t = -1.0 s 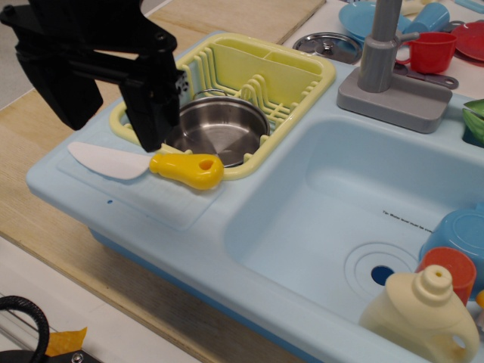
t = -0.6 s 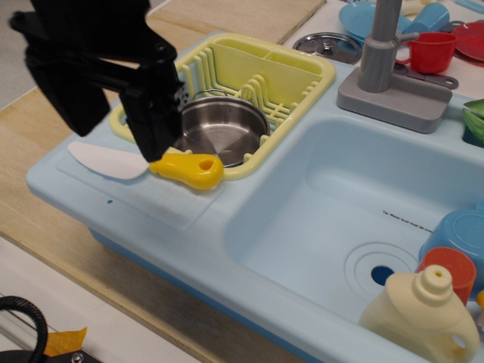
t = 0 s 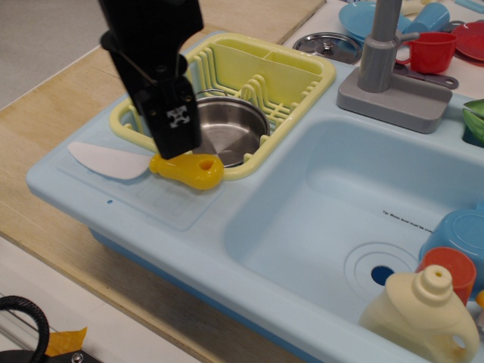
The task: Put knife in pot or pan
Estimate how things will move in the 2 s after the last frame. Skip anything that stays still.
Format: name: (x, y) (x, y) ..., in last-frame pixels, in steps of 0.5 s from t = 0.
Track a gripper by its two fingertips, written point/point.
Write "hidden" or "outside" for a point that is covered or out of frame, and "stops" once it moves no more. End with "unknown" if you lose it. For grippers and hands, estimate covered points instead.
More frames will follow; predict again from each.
toy knife with yellow handle: (150, 165) (149, 165) (146, 166) (141, 170) (134, 175)
black robot gripper: (157, 113)/(181, 153) (182, 118)/(197, 165) (190, 125)/(203, 172) (186, 133)/(196, 181) (190, 148)/(200, 177)

